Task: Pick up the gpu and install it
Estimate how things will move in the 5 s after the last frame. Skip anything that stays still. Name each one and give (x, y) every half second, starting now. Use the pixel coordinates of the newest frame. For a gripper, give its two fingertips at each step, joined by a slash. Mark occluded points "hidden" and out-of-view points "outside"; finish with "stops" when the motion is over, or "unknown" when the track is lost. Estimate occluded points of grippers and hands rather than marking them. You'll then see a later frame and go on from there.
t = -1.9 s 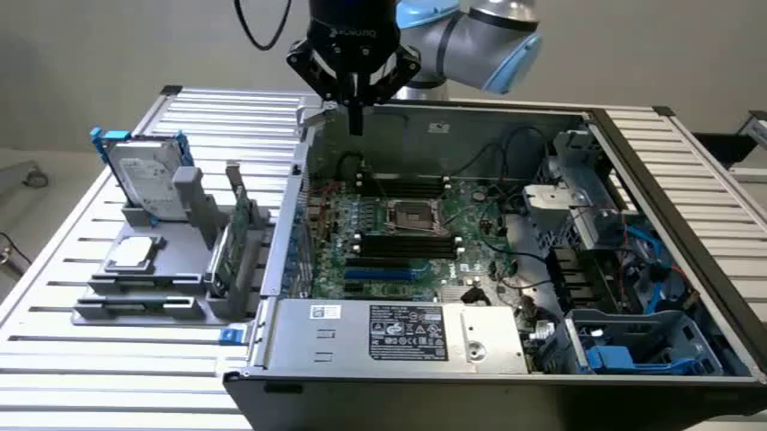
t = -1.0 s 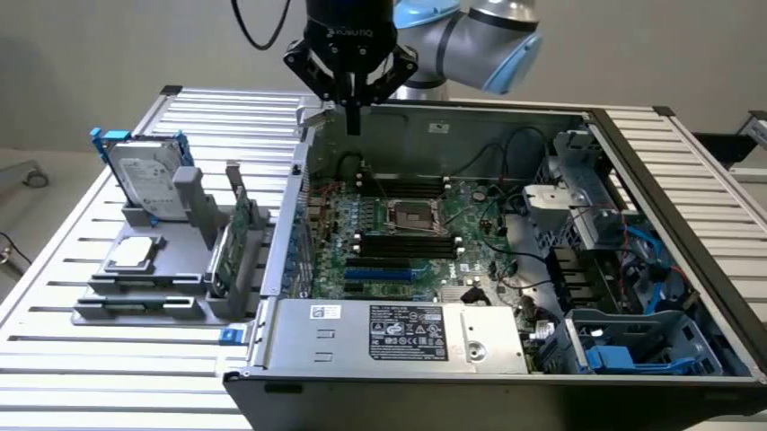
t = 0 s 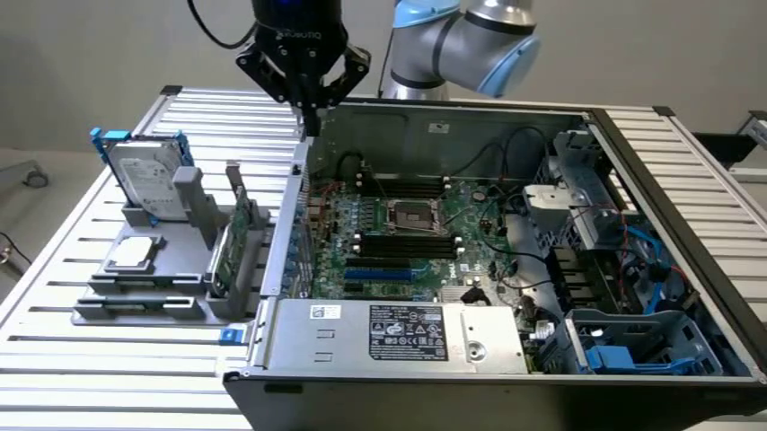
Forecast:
gripper: (312, 131)/(311, 131) (292, 135)/(291, 135) (272, 139)/(272, 139) (255, 142)/(255, 142) (243, 144)/(242, 144) (232, 147)/(232, 147) (221, 149)/(220, 149) (210, 152)/(210, 152) (212, 153)/(206, 153) (221, 153)/(197, 152) (226, 152)/(192, 151)

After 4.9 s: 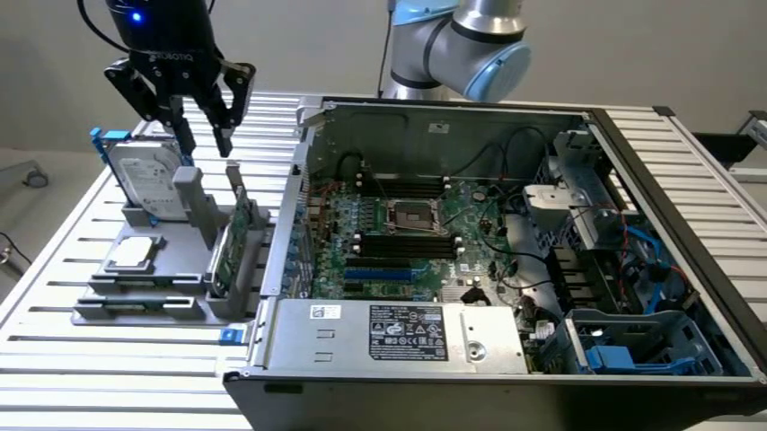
gripper: (226, 152)/(192, 151) (226, 152)/(192, 151) (225, 154)/(191, 153) (224, 161)/(191, 160) (223, 167)/(190, 166) (224, 174)/(191, 173) (225, 181)/(192, 180) (223, 189)/(198, 188) (224, 196)/(200, 195) (225, 202)/(201, 202) (227, 208)/(203, 209)

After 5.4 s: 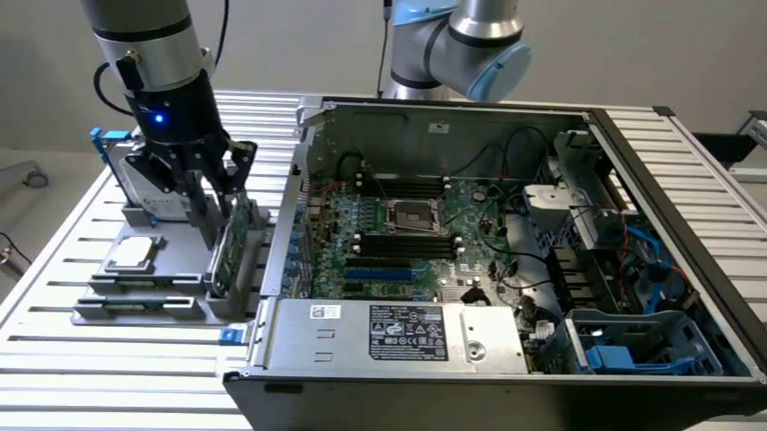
gripper: (228, 212)/(204, 213) (230, 217)/(206, 218) (232, 222)/(208, 223) (235, 227)/(212, 227) (236, 231)/(214, 232) (238, 233)/(215, 234) (239, 233)/(216, 234) stops

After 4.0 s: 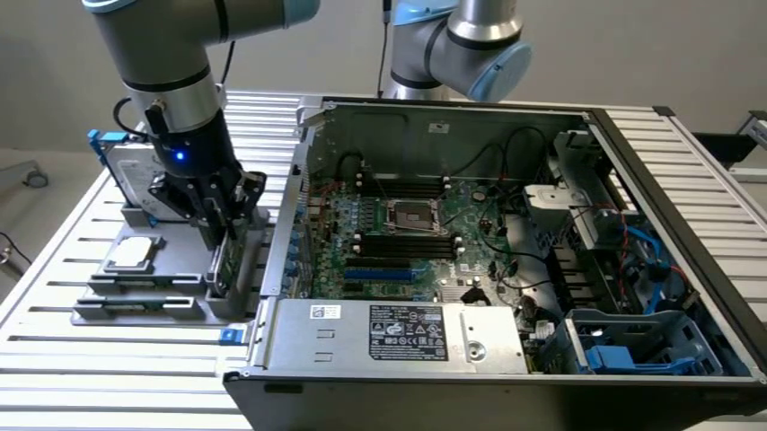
green graphics card: (229, 242) (228, 241) (227, 240) (227, 240) (225, 235) (222, 226) (218, 215) (215, 203) (215, 191) (214, 179) (221, 166)
gripper: (235, 234)/(221, 235) (235, 234)/(222, 235) (235, 234)/(222, 235) (233, 231)/(221, 231) (231, 223)/(218, 223) (228, 213)/(215, 213) (224, 200)/(210, 201) (220, 186)/(205, 187) (215, 172)/(200, 172) (215, 157)/(200, 157) (225, 144)/(209, 144)

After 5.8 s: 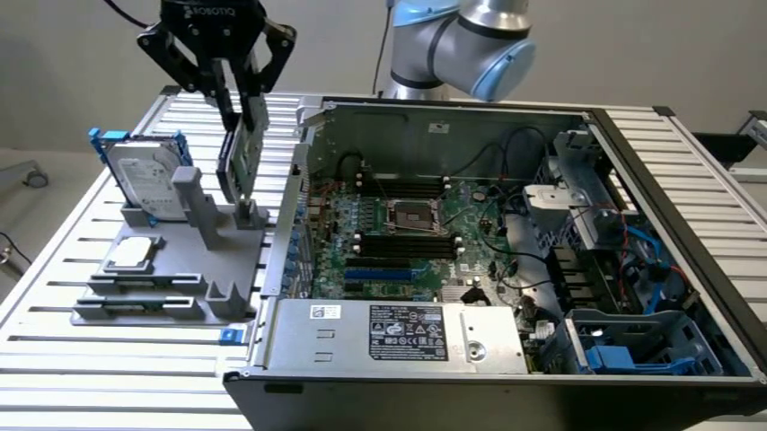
green graphics card: (243, 147) (261, 141) (279, 135) (299, 135) (320, 138) (344, 141) (368, 146) (391, 153) (408, 159) (419, 165) (425, 170)
gripper: (251, 124)/(235, 124) (270, 114)/(253, 114) (290, 112)/(274, 112) (312, 113)/(295, 113) (333, 114)/(317, 114) (355, 117)/(338, 116) (376, 122)/(360, 121) (397, 129)/(381, 129) (414, 136)/(399, 136) (424, 141)/(408, 141) (429, 145)/(414, 144)

